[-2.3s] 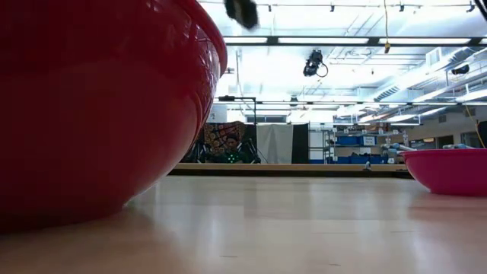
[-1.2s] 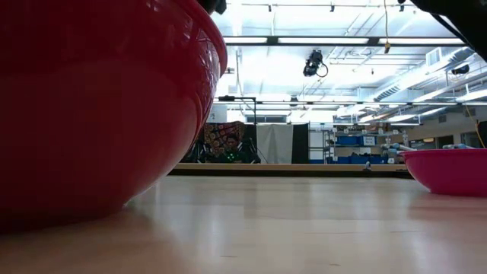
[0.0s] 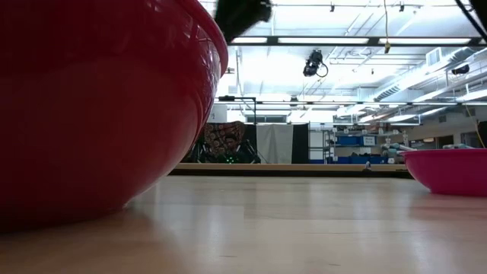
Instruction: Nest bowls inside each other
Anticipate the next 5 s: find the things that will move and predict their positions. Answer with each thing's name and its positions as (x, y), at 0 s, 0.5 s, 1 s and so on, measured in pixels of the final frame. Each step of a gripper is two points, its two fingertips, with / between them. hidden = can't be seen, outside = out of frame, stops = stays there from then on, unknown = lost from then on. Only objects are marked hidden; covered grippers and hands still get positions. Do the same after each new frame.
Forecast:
small pink bowl: (454, 172) (454, 172) (454, 172) (454, 172) (454, 172) (436, 160) (348, 99) (260, 38) (207, 2) hidden hidden
robot's left gripper: (141, 2)/outside (152, 18)/outside (178, 27)/(184, 8) (178, 34)/(184, 17) (177, 36)/(184, 19) (177, 36)/(184, 19) (181, 28)/(187, 10) outside outside outside outside
robot's right gripper: (214, 31)/(221, 44) (299, 70)/(305, 79) (353, 112)/(350, 117) (390, 122)/(375, 129) (438, 152)/(413, 155) (421, 174)/(406, 173) (377, 147)/(377, 148) (287, 57)/(287, 57) outside outside (80, 27)/(81, 30)

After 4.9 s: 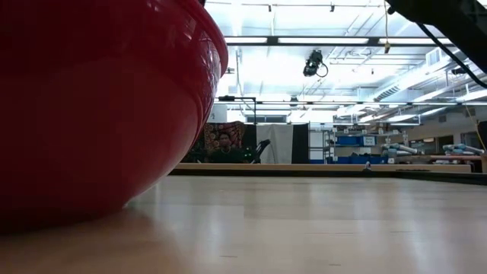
robot's left gripper: outside (128, 3)/outside (128, 2)/outside (128, 1)/outside outside outside outside outside (110, 9)/outside (112, 18)/(107, 3) (113, 42)/(109, 27)
robot's right gripper: (76, 12)/(76, 15) (81, 82)/(82, 84) (93, 114)/(102, 124) (129, 6)/(142, 28) outside outside outside/(310, 0) (347, 1)/(344, 14) (371, 3)/(368, 15) (389, 9)/(386, 21) (377, 40)/(375, 51)

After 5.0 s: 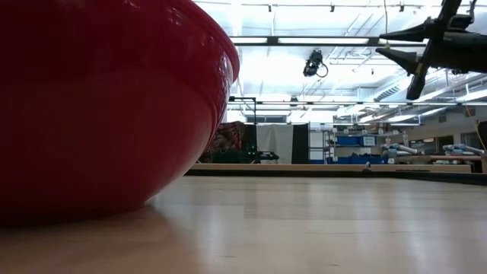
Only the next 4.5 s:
robot's left gripper: (113, 42)/(109, 27) (105, 94)/(105, 81) (105, 94)/(100, 91) stops
robot's right gripper: (377, 40)/(375, 51) (376, 44)/(375, 53) (371, 64)/(372, 66) stops

